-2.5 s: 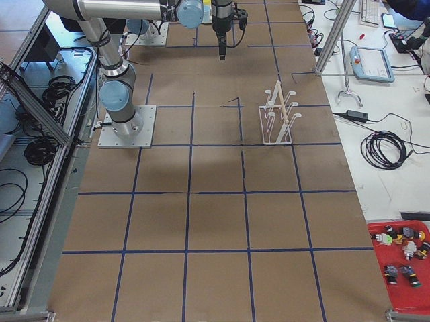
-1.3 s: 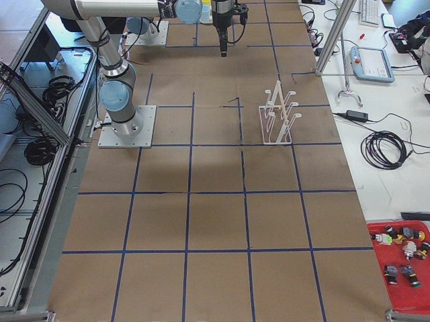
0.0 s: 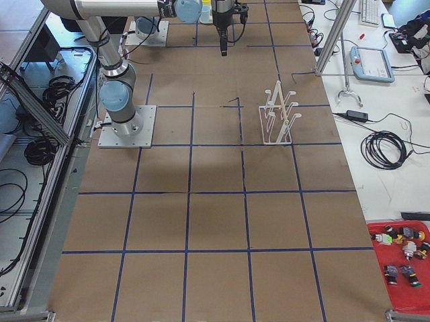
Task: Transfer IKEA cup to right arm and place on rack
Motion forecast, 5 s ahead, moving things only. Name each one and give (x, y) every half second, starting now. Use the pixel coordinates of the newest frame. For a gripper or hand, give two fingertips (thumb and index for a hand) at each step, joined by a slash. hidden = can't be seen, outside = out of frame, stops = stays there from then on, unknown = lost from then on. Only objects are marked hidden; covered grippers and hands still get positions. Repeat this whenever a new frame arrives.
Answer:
robot's left gripper: outside outside outside/(231, 2) (227, 6)/(227, 13) (224, 9)/(224, 16) (225, 9)/(225, 16) (226, 9)/(226, 15) (226, 13)/(226, 15) (229, 9)/(229, 9) outside outside
robot's right gripper: (224, 42)/(224, 55) (224, 42)/(224, 55) (224, 42)/(224, 55) (223, 42)/(224, 55) (224, 42)/(224, 56) (224, 43)/(224, 56) (224, 43)/(224, 57) (224, 44)/(224, 57) (224, 43)/(225, 57) (230, 40)/(230, 54) (245, 36)/(244, 51)

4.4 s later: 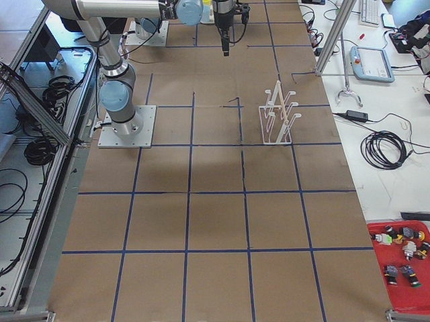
robot's left gripper: outside outside outside outside outside outside (243, 1)/(243, 1) (240, 8)/(239, 8) (237, 11)/(236, 12) stops
robot's right gripper: (226, 42)/(226, 55) (242, 37)/(241, 52) (253, 22)/(252, 41) (257, 12)/(252, 33) (255, 8)/(248, 29) (251, 12)/(242, 30) (249, 14)/(240, 31) (248, 14)/(238, 30) (245, 14)/(235, 30) (246, 12)/(236, 28) (250, 10)/(239, 25)

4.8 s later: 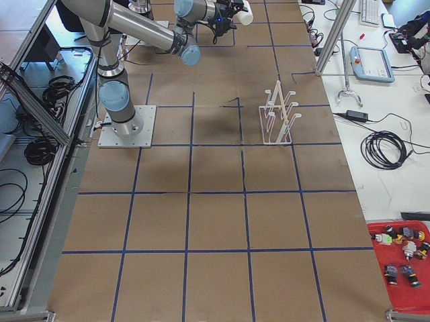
white cup: (245, 13) (245, 14) (245, 15) (245, 15) (245, 15) (245, 15) (245, 15) (256, 20) (268, 26) (278, 40) (288, 57)
person's hand: outside outside outside outside outside outside outside outside (398, 9)/(393, 12) (398, 16)/(395, 19) (399, 23)/(397, 27)
robot's left gripper: (236, 12)/(236, 12) (237, 12)/(236, 12) (236, 12)/(236, 12) (236, 12)/(236, 12) (237, 12)/(236, 12) (240, 11)/(236, 12) (245, 6)/(229, 9) outside/(237, 0) outside/(245, 1) outside outside
robot's right gripper: (248, 11)/(237, 27) (251, 9)/(241, 25) (254, 9)/(243, 24) (254, 10)/(243, 24) (253, 12)/(246, 23) (253, 12)/(246, 22) (253, 11)/(246, 22) (258, 11)/(251, 23) (274, 19)/(269, 33) (289, 40)/(286, 54) (299, 59)/(298, 71)

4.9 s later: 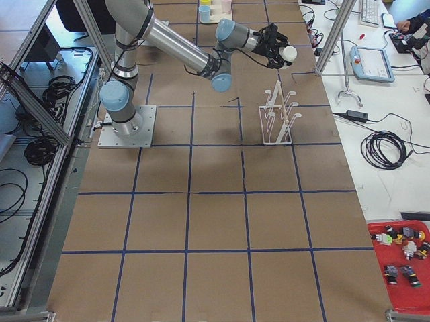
white cup: (288, 56) (293, 66) (298, 76) (298, 86) (292, 96) stops
robot's left gripper: outside outside outside outside outside outside outside outside (208, 2)/(208, 9) (208, 8)/(208, 15) (206, 11)/(205, 18)
robot's right gripper: (298, 57)/(297, 70) (303, 67)/(304, 78) (307, 73)/(308, 84) (302, 79)/(303, 90) (299, 78)/(300, 92) (302, 70)/(304, 85) (302, 44)/(305, 59) (294, 16)/(296, 35) (286, 5)/(286, 26) (282, 2)/(280, 25) (279, 3)/(277, 25)

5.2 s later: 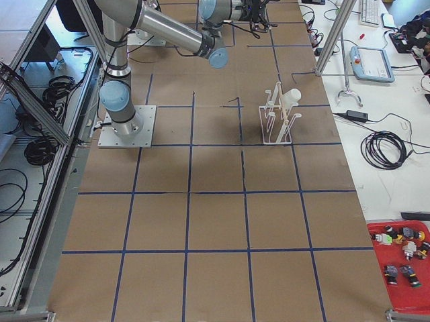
light blue cup: hidden hidden hidden hidden hidden hidden hidden hidden (261, 3) (251, 14) (249, 13)
robot's left gripper: (205, 11)/(205, 18) (204, 13)/(204, 17) (204, 14)/(204, 14) (209, 1)/(209, 1) outside outside outside outside outside (242, 9)/(242, 9) (239, 12)/(239, 12)
robot's right gripper: (279, 3)/(277, 25) (279, 4)/(276, 26) (278, 6)/(274, 28) (277, 5)/(272, 27) (270, 6)/(263, 27) (264, 8)/(256, 27) (263, 9)/(255, 26) (263, 9)/(255, 27) (263, 9)/(255, 27) (261, 7)/(252, 24) (258, 13)/(248, 29)

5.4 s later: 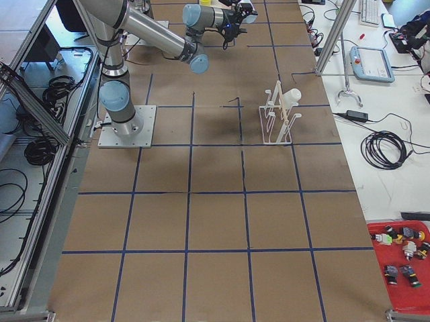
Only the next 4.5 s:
robot's left gripper: (239, 12)/(239, 12) (240, 12)/(239, 12) (240, 11)/(239, 11) (240, 11)/(239, 11) (239, 10)/(239, 11) (240, 10)/(239, 10) (240, 10)/(239, 10) (240, 10)/(239, 10) (241, 8)/(239, 8) (246, 5)/(234, 7)
robot's right gripper: (257, 15)/(247, 31) (254, 14)/(244, 29) (253, 10)/(243, 26) (256, 8)/(245, 23) (257, 8)/(246, 23) (257, 8)/(247, 23) (255, 7)/(245, 23) (256, 9)/(248, 21) stops

